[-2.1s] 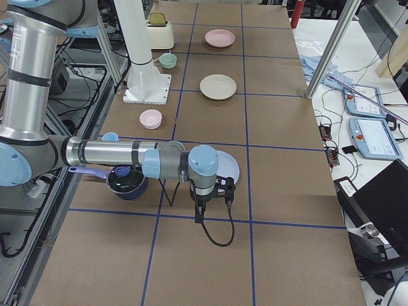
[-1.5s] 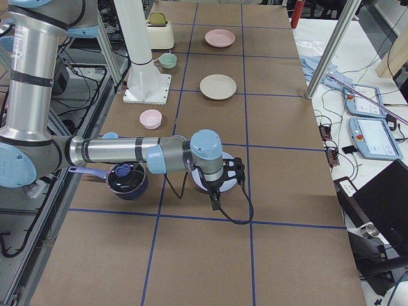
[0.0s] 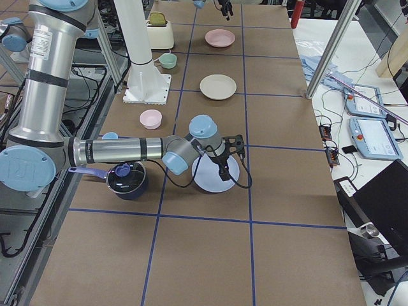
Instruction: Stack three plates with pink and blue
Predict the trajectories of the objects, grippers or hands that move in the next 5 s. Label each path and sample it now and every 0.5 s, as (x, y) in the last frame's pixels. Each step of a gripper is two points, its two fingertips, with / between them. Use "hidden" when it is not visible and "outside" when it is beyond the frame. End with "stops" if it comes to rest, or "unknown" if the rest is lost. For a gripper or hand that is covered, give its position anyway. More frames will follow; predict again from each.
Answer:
pink plate: (220, 38) (220, 39) (220, 40) (221, 41) (226, 46) (227, 64) (221, 78) (218, 84) stops
robot's left gripper: (232, 19)/(229, 23) (228, 31)/(226, 34) (225, 36)/(224, 38) (226, 36)/(226, 37) (233, 39)/(233, 39) (235, 56)/(235, 57) (228, 70)/(228, 70) (226, 71)/(224, 74) (230, 60)/(225, 65) stops
robot's right gripper: (227, 159)/(229, 178) (227, 159)/(229, 178) (227, 159)/(229, 178) (227, 159)/(229, 177) (227, 158)/(229, 177) (227, 158)/(229, 177) (227, 158)/(229, 177) (227, 159)/(229, 178) (225, 174)/(227, 192) (219, 179)/(221, 196) (214, 183)/(215, 194)

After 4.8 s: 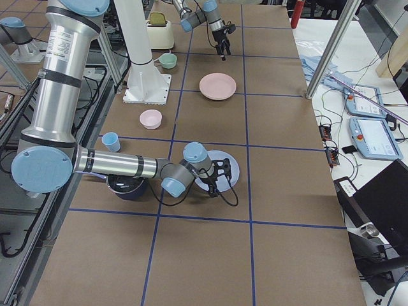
blue plate: (215, 171) (217, 164) (219, 157) (223, 137) (229, 101) (229, 84) (225, 84) (220, 85) stops
robot's left gripper: (230, 57)/(225, 62) (230, 57)/(225, 62) (229, 57)/(225, 62) (234, 42)/(228, 47) (242, 18)/(234, 24) (245, 5)/(236, 11) (245, 4)/(236, 10) (244, 4)/(236, 11) (240, 5)/(233, 11) outside/(231, 4) outside
robot's right gripper: (216, 180)/(217, 195) (214, 187)/(214, 189) (216, 183)/(216, 184) (230, 154)/(230, 155) (234, 114)/(234, 115) (218, 91)/(218, 92) (215, 92)/(215, 93) (222, 84)/(219, 94) (238, 89)/(238, 101) (244, 125)/(252, 139) (222, 176)/(228, 196)

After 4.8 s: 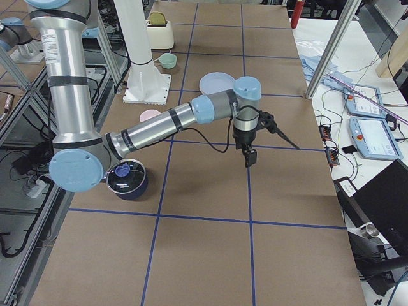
robot's right gripper: (237, 153)/(246, 170) (204, 192)/(206, 214) (202, 195)/(202, 217) stops

